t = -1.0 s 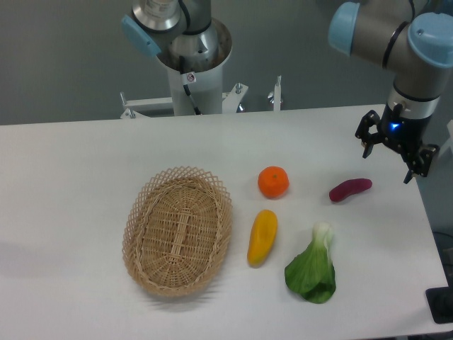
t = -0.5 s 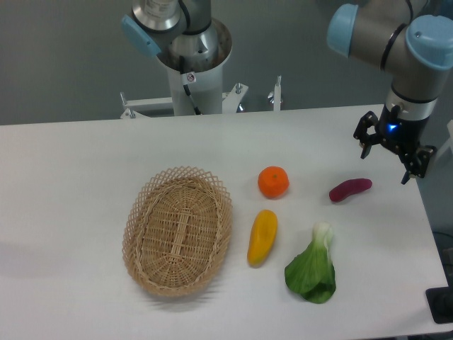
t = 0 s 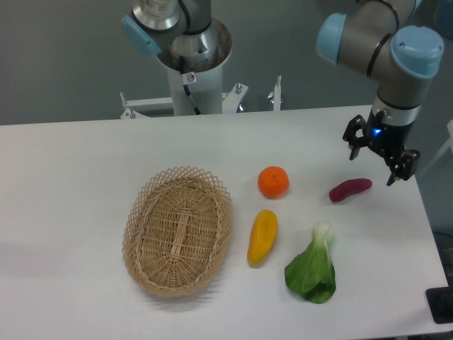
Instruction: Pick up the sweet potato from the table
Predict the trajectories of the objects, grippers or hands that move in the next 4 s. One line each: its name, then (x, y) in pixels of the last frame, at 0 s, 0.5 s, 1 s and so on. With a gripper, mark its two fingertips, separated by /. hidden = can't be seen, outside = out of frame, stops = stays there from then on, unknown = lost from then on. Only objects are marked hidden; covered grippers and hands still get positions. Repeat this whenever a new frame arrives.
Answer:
purple sweet potato: (350, 189) (350, 189) (350, 189) (350, 189) (349, 189) (349, 189) (341, 195) (304, 210) (277, 217)
gripper: (390, 181)/(355, 158) (377, 181)/(348, 154) (367, 191)/(343, 165) (364, 193)/(342, 167) (358, 192)/(342, 176) (356, 188)/(352, 183) (358, 190)/(351, 185) (308, 209)/(298, 205) (280, 217)/(270, 213)

